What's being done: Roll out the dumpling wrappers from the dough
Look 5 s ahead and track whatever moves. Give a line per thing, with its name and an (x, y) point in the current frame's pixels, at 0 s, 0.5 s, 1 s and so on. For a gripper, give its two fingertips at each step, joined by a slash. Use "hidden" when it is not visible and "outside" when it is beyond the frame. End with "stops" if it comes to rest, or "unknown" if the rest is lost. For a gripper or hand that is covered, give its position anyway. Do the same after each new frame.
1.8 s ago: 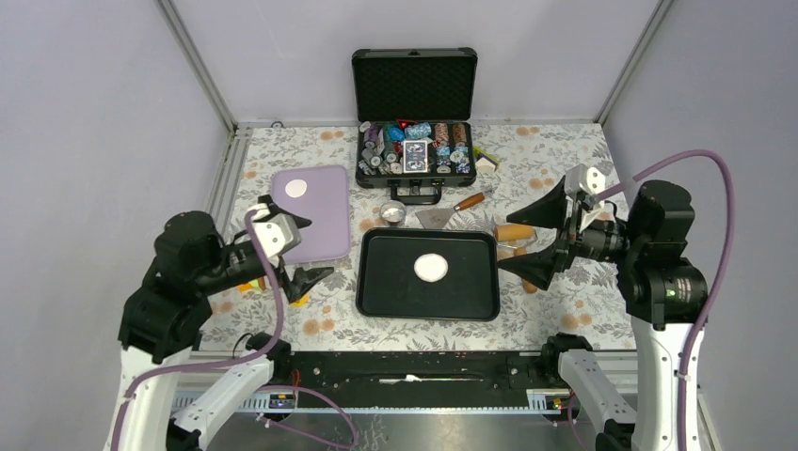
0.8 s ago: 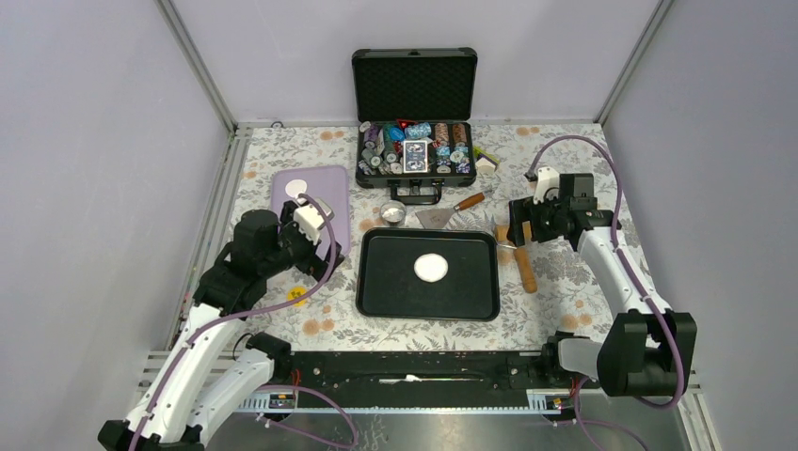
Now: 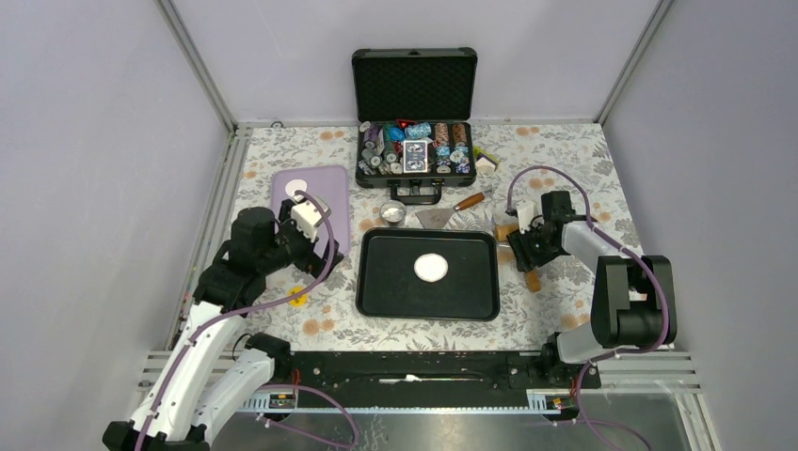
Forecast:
wooden dough roller: (519, 254) (529, 200) (497, 221) (466, 263) (461, 270) (461, 267) (461, 269) (445, 251) (420, 226) (406, 234) (411, 240)
robot's left gripper: (315, 229)/(343, 254) (321, 164)/(352, 191) (377, 139)/(404, 167) (440, 198)/(457, 218) (448, 223)/(462, 240) (448, 248)/(461, 263) (453, 261)/(457, 265) (456, 263)/(456, 263) (410, 216)/(411, 217) (390, 238)/(390, 238) (397, 241)/(397, 242)
robot's right gripper: (518, 269)/(533, 261) (552, 241)/(560, 235) (517, 219)/(519, 208) (483, 270)/(480, 261) (478, 260)/(476, 251) (477, 257)/(475, 248) (478, 262)/(476, 253) (476, 262)/(473, 252) (457, 220)/(475, 176) (438, 238)/(441, 203) (428, 246)/(425, 220)

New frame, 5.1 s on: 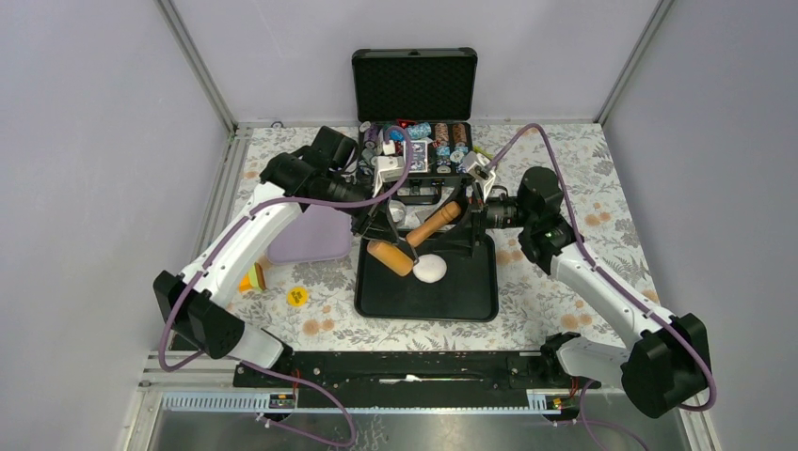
wooden dough roller: (413, 240) (413, 243) (413, 248) (441, 233) (481, 205) (492, 202) stops
round metal cutter: (393, 213) (393, 213) (393, 213) (393, 213) (393, 213) (392, 213) (383, 210) (367, 202) hidden hidden hidden
robot's left gripper: (400, 240)/(400, 240) (403, 240)/(403, 241) (402, 230)/(406, 244) (361, 204)/(383, 224) (371, 213)/(389, 230) (369, 195)/(391, 208) (349, 192)/(372, 204) (328, 183)/(356, 194) (384, 193)/(401, 212) (391, 222)/(396, 231) (390, 215)/(390, 216)
robot's right gripper: (427, 246)/(424, 222) (424, 237)/(423, 224) (423, 237)/(423, 229) (442, 225)/(448, 216) (485, 199)/(494, 191) (494, 198)/(503, 191) (490, 201)/(500, 194) (489, 201)/(498, 193) (490, 200)/(500, 193) (495, 201)/(505, 193) (497, 200)/(507, 191)

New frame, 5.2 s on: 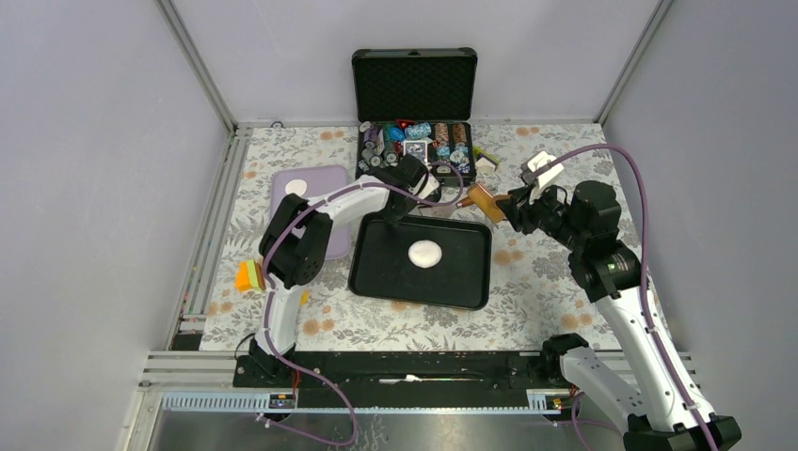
wooden dough roller: (494, 203) (492, 205) (487, 209) (486, 202) (487, 199) (471, 218) (450, 233) (431, 237) (429, 238) (431, 240) (436, 239)
robot's left gripper: (388, 217)/(388, 217) (374, 230)/(374, 230) (367, 256)/(367, 256) (369, 278)/(369, 278) (350, 227)/(354, 229) (360, 232)/(365, 233) stops
robot's right gripper: (497, 200)/(507, 192) (493, 202)/(502, 194) (488, 207)/(497, 199) (485, 195)/(494, 190) (486, 189)/(495, 184) (475, 207)/(483, 200) (441, 233)/(446, 224) (426, 229)/(431, 221) (421, 230)/(427, 222) (425, 230)/(431, 222) (430, 233)/(435, 224)

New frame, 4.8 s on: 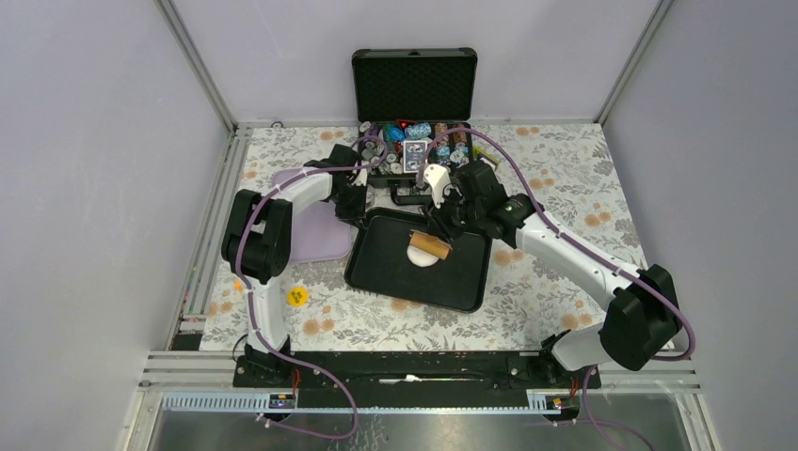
robot's right gripper: (428, 231)/(433, 222) (432, 238)/(437, 228) (433, 237)/(438, 228) (430, 234)/(436, 225) (416, 236)/(421, 228) (413, 242)/(418, 233) (410, 241)/(415, 232) (415, 232)/(420, 223) (422, 235)/(427, 226) (430, 231)/(436, 222) (411, 226)/(417, 217)

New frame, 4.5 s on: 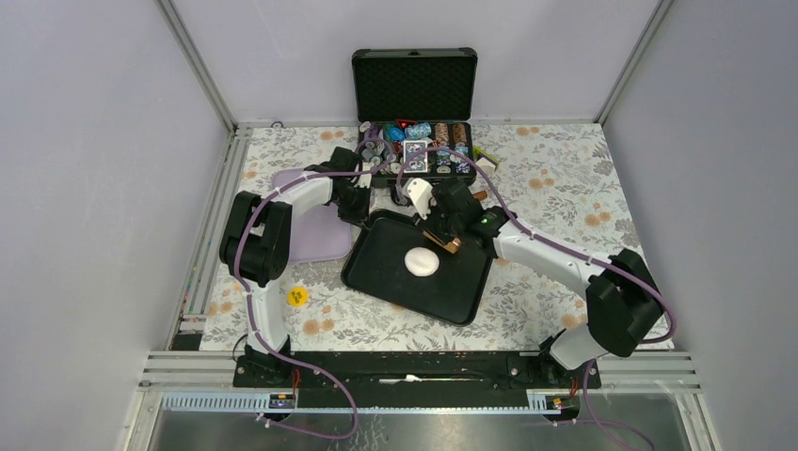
wooden dough roller: (443, 234) (430, 242) (420, 249) (421, 251) (421, 252) (432, 247) (436, 257) (436, 259) (431, 259) (424, 259) (424, 260)
robot's right gripper: (430, 229)/(436, 220) (412, 231)/(417, 221) (408, 248)/(412, 239) (403, 253)/(406, 243) (408, 253)/(412, 243) (418, 243)/(423, 233) (421, 253)/(426, 244) (423, 261)/(426, 251) (423, 256)/(426, 246) (410, 257)/(414, 248) (406, 260)/(410, 250)

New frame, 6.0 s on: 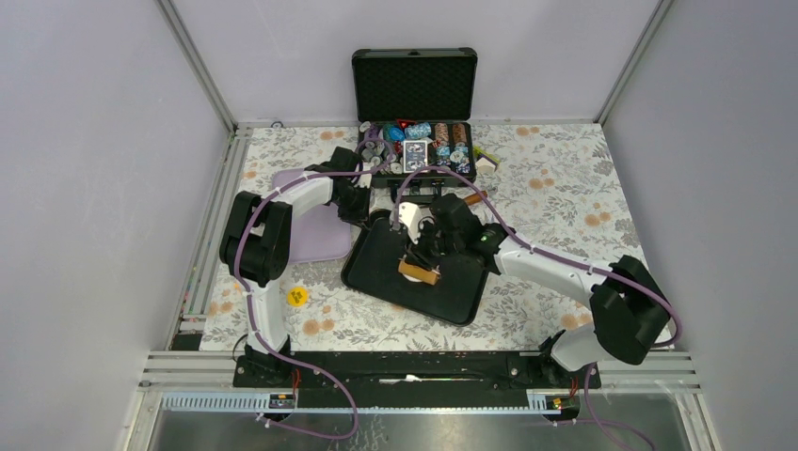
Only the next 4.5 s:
wooden dough roller: (423, 262) (435, 244) (436, 244) (436, 244) (433, 242) (418, 252) (423, 253) stops
robot's right gripper: (406, 260)/(409, 250) (417, 242)/(422, 232) (416, 241)/(421, 232) (418, 242)/(423, 233) (414, 227)/(420, 217) (405, 255)/(405, 245) (410, 248)/(407, 238) (415, 263)/(411, 253) (418, 268)/(414, 258) (422, 272)/(417, 262)

